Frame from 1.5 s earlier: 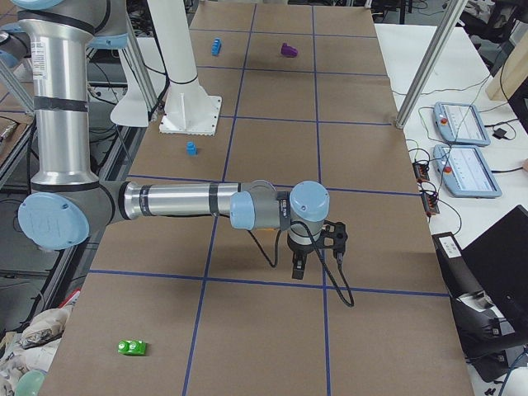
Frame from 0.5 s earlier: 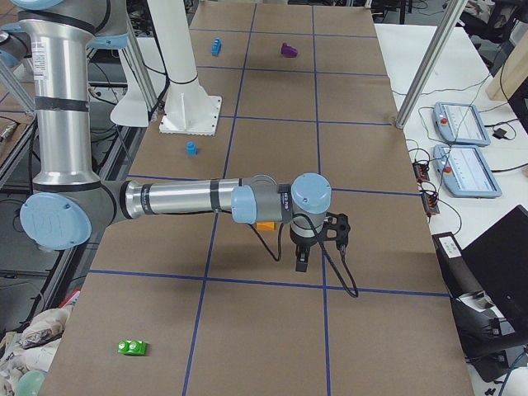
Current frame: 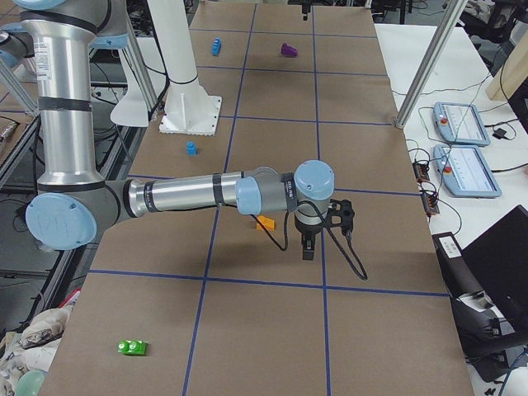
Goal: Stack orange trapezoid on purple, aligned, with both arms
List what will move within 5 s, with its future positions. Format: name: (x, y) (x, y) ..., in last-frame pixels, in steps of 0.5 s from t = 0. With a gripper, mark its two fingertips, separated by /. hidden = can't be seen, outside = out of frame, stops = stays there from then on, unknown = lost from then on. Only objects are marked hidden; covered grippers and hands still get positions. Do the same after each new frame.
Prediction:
purple trapezoid block: (289, 50) (289, 50) (289, 50) (289, 50) (289, 50) (289, 50) (293, 51) (297, 53) (304, 75) (308, 94) (308, 105)
robot's left gripper: (305, 17)/(301, 24) (297, 36)/(295, 44) (290, 44)/(287, 52) (286, 47)/(282, 54) (283, 49)/(280, 57) (282, 51)/(279, 57) (281, 53)/(280, 56) (288, 54)/(287, 57) (298, 76)/(296, 79) (302, 98)/(299, 102) (303, 110)/(300, 114)
robot's right gripper: (307, 227)/(307, 255) (307, 223)/(307, 251) (306, 221)/(306, 249) (306, 220)/(306, 248) (306, 220)/(306, 248) (307, 220)/(307, 248) (307, 220)/(307, 248) (308, 218)/(308, 246) stops

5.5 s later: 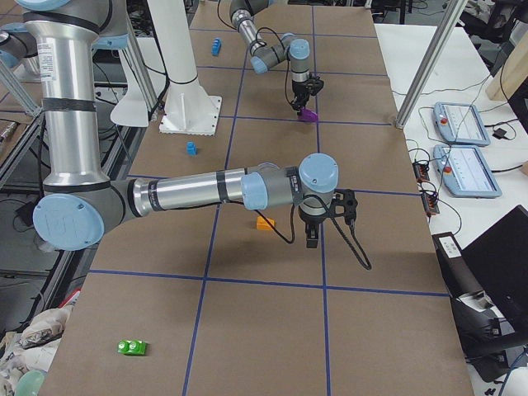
orange trapezoid block: (265, 224) (265, 224) (265, 224) (265, 224) (265, 224) (265, 224) (265, 224) (265, 224) (265, 223) (266, 219) (270, 209)
robot's left gripper: (301, 114)/(298, 118) (300, 116)/(297, 119) (304, 110)/(297, 119) (310, 98)/(304, 108) (312, 85)/(308, 94) (310, 81)/(305, 89) stops
robot's right gripper: (310, 214)/(311, 242) (310, 213)/(311, 240) (311, 211)/(312, 239) (310, 201)/(310, 228) (288, 194)/(287, 217) (274, 198)/(271, 220) (265, 204)/(263, 225) (261, 208)/(260, 228) (262, 215)/(262, 233) (262, 220)/(262, 232) (265, 210)/(265, 217)

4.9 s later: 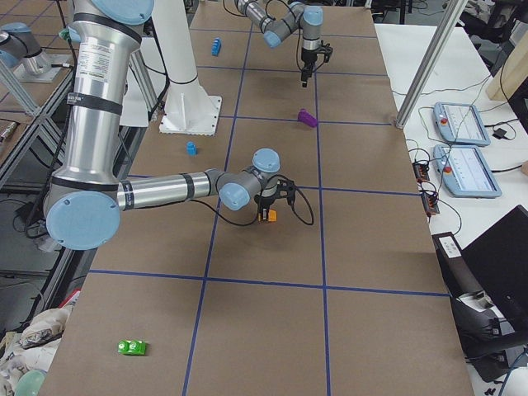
orange trapezoid block: (267, 215) (290, 168) (312, 123) (311, 117) (310, 111) (309, 106) (308, 106) stops
robot's left gripper: (307, 81)/(302, 90) (313, 72)/(309, 82) (320, 54)/(315, 63) (321, 39)/(315, 48) stops
robot's right gripper: (264, 213)/(264, 220) (289, 172)/(288, 179) (308, 120)/(306, 126) (307, 105)/(303, 109) (304, 104)/(299, 107) (307, 105)/(302, 108) (305, 107)/(301, 110) stops

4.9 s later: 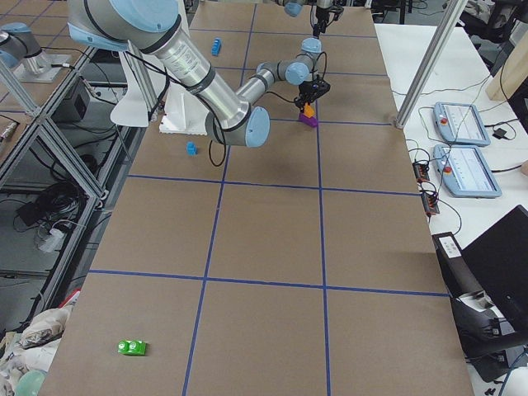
robot's left gripper: (319, 37)/(313, 45) (319, 37)/(313, 45) (319, 37)/(312, 45) (319, 38)/(312, 45) (318, 36)/(311, 44) (313, 23)/(307, 30) (304, 6)/(300, 14) (300, 6)/(295, 13) (299, 5)/(295, 13) stops
robot's right gripper: (306, 110)/(301, 113) (306, 111)/(302, 114) (306, 112)/(301, 116) (310, 105)/(301, 112) (312, 86)/(300, 97) (307, 105)/(300, 119) (315, 150)/(315, 168) (324, 185)/(326, 206) (318, 230)/(321, 256) (308, 240)/(307, 268) (296, 246)/(294, 274)

